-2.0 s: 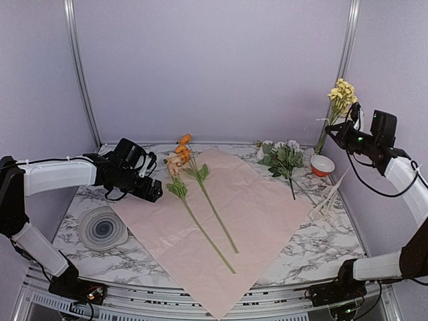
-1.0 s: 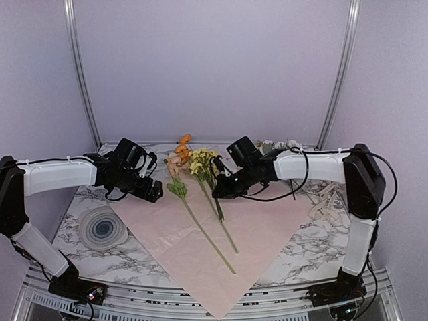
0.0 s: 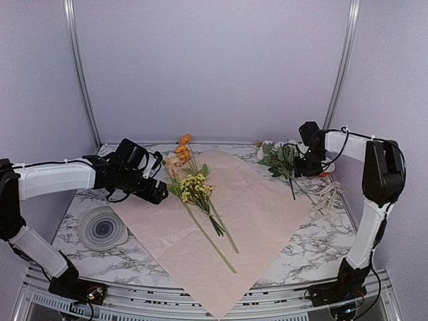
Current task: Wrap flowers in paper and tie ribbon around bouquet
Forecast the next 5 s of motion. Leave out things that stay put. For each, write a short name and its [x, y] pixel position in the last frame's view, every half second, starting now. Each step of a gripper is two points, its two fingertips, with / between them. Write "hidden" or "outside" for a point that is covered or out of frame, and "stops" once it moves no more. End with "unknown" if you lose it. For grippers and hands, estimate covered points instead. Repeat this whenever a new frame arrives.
pale pink rose stem: [277, 162] [277, 162] [281, 160] [284, 149] [299, 109] [317, 78] [303, 140] [293, 190] [292, 191] [302, 169] [265, 149]
cream ribbon: [326, 203] [326, 203] [325, 203] [326, 199] [325, 193] [318, 198] [313, 213] [312, 219] stops
robot's left gripper: [146, 186]/[168, 195] [174, 167]/[191, 177] [179, 176]/[194, 192] [178, 173]/[193, 190] [174, 167]/[190, 184] stops
robot's right gripper: [294, 176]/[305, 176] [297, 189]/[305, 187] [297, 188]/[302, 186] [298, 184]/[298, 184] [307, 150]/[308, 150] [326, 114]/[327, 115] [306, 177]/[307, 177] [300, 198]/[311, 199] [288, 196]/[294, 197] [300, 185]/[300, 185] [289, 127]/[289, 127]

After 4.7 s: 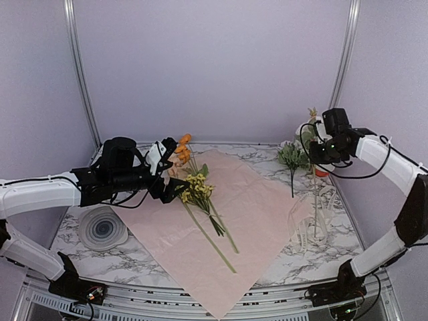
yellow flower bunch: [199, 197] [199, 197] [198, 197] [198, 197] [198, 197] [198, 197] [198, 196] [200, 194] [202, 193] [206, 179] [209, 179]
pale pink rose stem: [311, 150] [225, 148] [214, 185] [215, 187] [215, 187] [215, 187] [215, 187] [216, 187] [217, 186] [220, 175] [221, 175]
white flower bunch: [292, 160] [292, 160] [292, 160] [292, 160] [291, 159] [272, 156] [198, 174] [187, 207] [198, 200] [196, 183] [193, 183]
orange flower stem: [199, 178] [199, 178] [199, 178] [199, 178] [199, 178] [199, 178] [199, 178] [199, 178] [200, 176] [208, 162] [209, 162]
peach flower stem: [184, 199] [184, 199] [184, 199] [184, 199] [184, 199] [184, 199] [184, 199] [184, 198] [187, 195] [194, 179] [194, 179]
pink wrapping paper: [213, 224] [213, 224] [213, 224] [213, 224] [213, 224] [213, 224] [213, 224] [213, 224] [215, 222] [213, 206] [213, 206]
robot's left gripper: [172, 165]/[189, 185] [165, 161]/[185, 180] [160, 160]/[181, 179] [156, 159]/[178, 177] [147, 169]/[171, 182] [140, 200]/[160, 208] [138, 217]/[159, 224] [140, 220]/[161, 230] [156, 199]/[177, 211] [158, 173]/[178, 185] [151, 176]/[172, 189]
robot's right gripper: [312, 157]/[313, 157] [232, 150]/[233, 150] [213, 183]/[220, 185] [284, 164]/[302, 166] [288, 180]/[295, 181] [286, 166]/[286, 166] [206, 208]/[211, 209] [240, 175]/[252, 177] [262, 194]/[274, 195] [262, 186]/[274, 186] [251, 182]/[258, 181]

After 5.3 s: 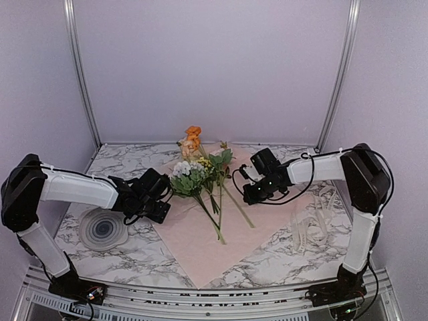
robot's left gripper: [147, 202]/[165, 212] [155, 222]/[171, 231] [159, 222]/[176, 237] [183, 259]/[186, 288] [194, 255]/[196, 275] [194, 251]/[195, 260] [192, 254]/[193, 256] [194, 254]/[194, 255] [194, 254]/[194, 255] [194, 254]/[194, 255] [182, 230]/[189, 255]
robot's right gripper: [244, 200]/[245, 200] [229, 213]/[229, 212] [225, 219]/[227, 218] [238, 230]/[240, 228] [232, 240]/[234, 239] [229, 243]/[231, 242] [228, 234]/[231, 232] [236, 238]/[236, 223] [226, 258]/[220, 238] [217, 248]/[217, 248] [223, 244]/[223, 244]

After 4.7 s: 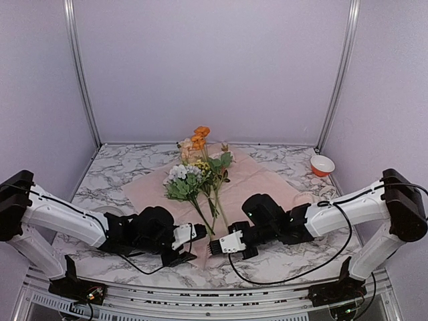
robot's left gripper: [190, 241]/[195, 257] [181, 238]/[186, 264] [189, 247]/[189, 249] [201, 230]/[201, 230] [194, 224]/[194, 224] [194, 235]/[194, 235] [191, 237]/[193, 241] [185, 221]/[192, 232] [199, 222]/[205, 234] [184, 231]/[190, 240] [184, 232]/[190, 240]
robot's right gripper: [219, 248]/[219, 248] [224, 241]/[224, 241] [225, 242]/[225, 242] [231, 208]/[234, 204] [244, 213]/[249, 212] [234, 231]/[238, 228] [232, 238]/[233, 238] [233, 231]/[233, 231] [233, 228]/[233, 228] [237, 220]/[240, 219] [230, 233]/[231, 232]

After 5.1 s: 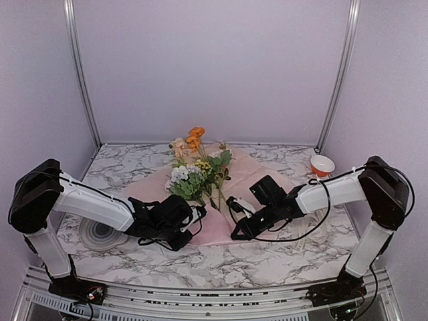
robot's left gripper: [184, 232]/[190, 240] [169, 241]/[177, 247] [163, 232]/[173, 239] [198, 228]/[205, 238] [198, 228]/[205, 238] [199, 228]/[205, 238] [200, 228]/[205, 239] [201, 229]/[207, 240] [203, 230]/[209, 241] [223, 223]/[231, 236] [227, 215]/[236, 225]
robot's right gripper: [232, 237]/[234, 236] [242, 238]/[243, 237] [242, 239]/[243, 238] [243, 237]/[247, 235] [253, 172]/[280, 162] [256, 206]/[269, 209] [249, 236]/[265, 246] [252, 236]/[259, 242] [259, 239]/[259, 239] [261, 237]/[261, 237] [261, 230]/[261, 230]

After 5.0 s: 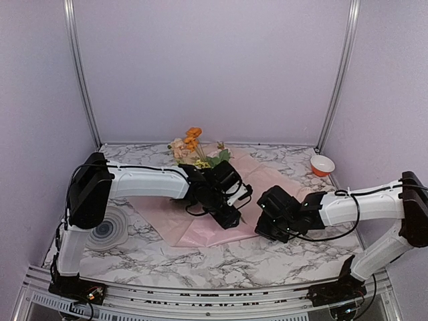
pink wrapping paper: [212, 197] [211, 195] [210, 193] [201, 193] [197, 194] [197, 195] stops
robot's left gripper: [227, 216]/[237, 225] [223, 221]/[232, 228] [224, 222]/[232, 229] [222, 221]/[229, 228] [203, 193]/[213, 199] [203, 184]/[214, 184] [213, 180]/[215, 180] [201, 188]/[201, 188] [185, 199]/[185, 199] [184, 201]/[184, 201] [184, 205]/[184, 205]
robot's right gripper: [261, 231]/[261, 231] [257, 222]/[257, 222] [250, 221]/[250, 221] [232, 228]/[232, 228] [229, 233]/[229, 233] [227, 233]/[227, 233] [228, 232]/[228, 232] [228, 234]/[230, 232] [223, 233]/[230, 222] [224, 223]/[232, 217] [224, 241]/[233, 237]

